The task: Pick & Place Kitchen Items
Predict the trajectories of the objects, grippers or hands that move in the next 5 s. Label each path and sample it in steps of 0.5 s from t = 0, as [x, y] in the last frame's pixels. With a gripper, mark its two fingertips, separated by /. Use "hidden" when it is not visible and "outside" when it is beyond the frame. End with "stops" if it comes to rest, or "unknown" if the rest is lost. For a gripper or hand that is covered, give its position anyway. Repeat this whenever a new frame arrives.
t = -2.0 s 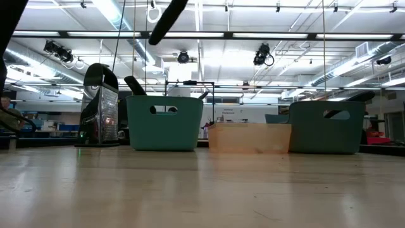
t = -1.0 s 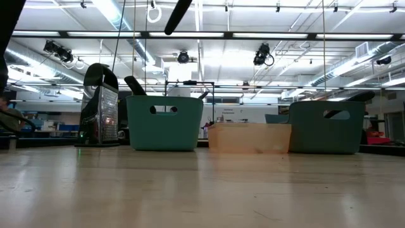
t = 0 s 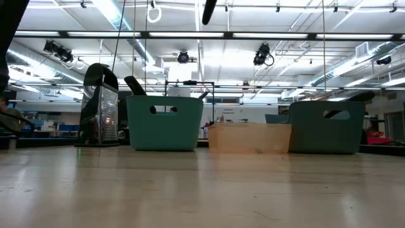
black ladle: [210, 5] [221, 4] [232, 1] [232, 1] [232, 1] [232, 1] hidden hidden hidden hidden hidden

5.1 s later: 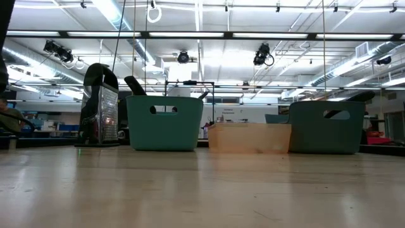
black ladle: hidden hidden hidden [245, 1] [257, 2] [271, 4] [286, 5] [305, 6] [323, 6] [329, 6] [323, 5]
robot's right gripper: outside outside outside outside outside outside outside outside outside/[309, 3] outside/[318, 5] outside

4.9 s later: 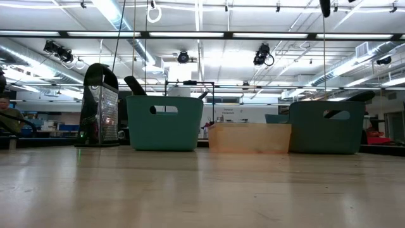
black ladle: [325, 5] [313, 5] [303, 8] [302, 15] [306, 25] [303, 42] [313, 42] [326, 41] [332, 55] [338, 69] [340, 75]
robot's right gripper: outside outside [291, 1]/[292, 8] [292, 14]/[293, 20] [304, 34]/[306, 39] [313, 60]/[317, 65] [323, 59]/[327, 65] [342, 54]/[347, 61] [352, 73]/[359, 80] [358, 78]/[367, 85] [355, 83]/[364, 90]

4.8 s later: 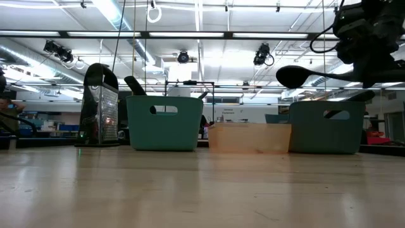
black ladle: [342, 77] [337, 73] [338, 80] [341, 89] [343, 96] [345, 103] stops
robot's right gripper: [356, 80]/[365, 88] [354, 82]/[363, 89] [353, 82]/[361, 87] [369, 89]/[378, 92] [370, 90]/[378, 93] [361, 91]/[373, 95] [350, 91]/[364, 97] [323, 63]/[336, 71] [315, 54]/[324, 61] [307, 31]/[311, 35] [290, 11]/[290, 11]

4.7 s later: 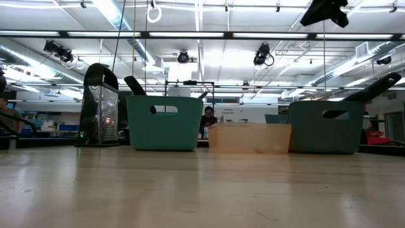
robot's right gripper: [301, 24]/[302, 27] outside outside outside outside outside outside outside outside [293, 5]/[293, 5] [303, 32]/[303, 32]

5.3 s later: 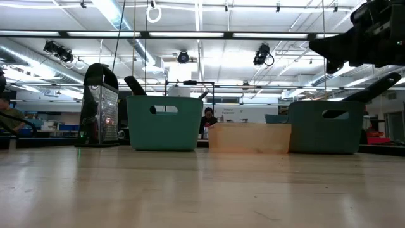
robot's right gripper: [308, 43]/[308, 43] [319, 54]/[319, 55] [327, 64]/[326, 64] [329, 49]/[329, 49] stops

